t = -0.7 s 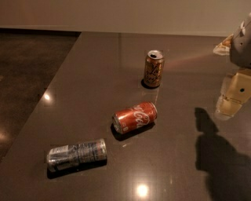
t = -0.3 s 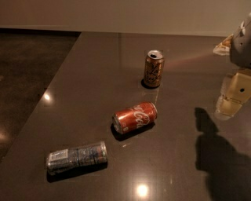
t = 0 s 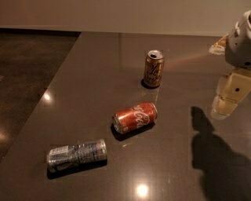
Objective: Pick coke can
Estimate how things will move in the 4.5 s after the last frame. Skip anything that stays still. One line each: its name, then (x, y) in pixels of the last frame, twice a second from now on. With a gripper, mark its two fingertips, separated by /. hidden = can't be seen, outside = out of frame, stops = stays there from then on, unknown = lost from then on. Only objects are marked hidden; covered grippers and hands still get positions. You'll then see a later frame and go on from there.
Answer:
red Coca-Cola can: (135, 117) (135, 117) (135, 117) (135, 117) (135, 117) (135, 117) (135, 117) (135, 115) (134, 106) (135, 96)
robot gripper: (210, 51)/(216, 117) (181, 59)/(191, 123) (158, 68)/(173, 131) (143, 78)/(161, 136) (136, 87)/(154, 138) (129, 95)/(148, 139) (129, 103)/(143, 134) (131, 105)/(141, 126) (131, 96)/(141, 119) (133, 86)/(143, 110)

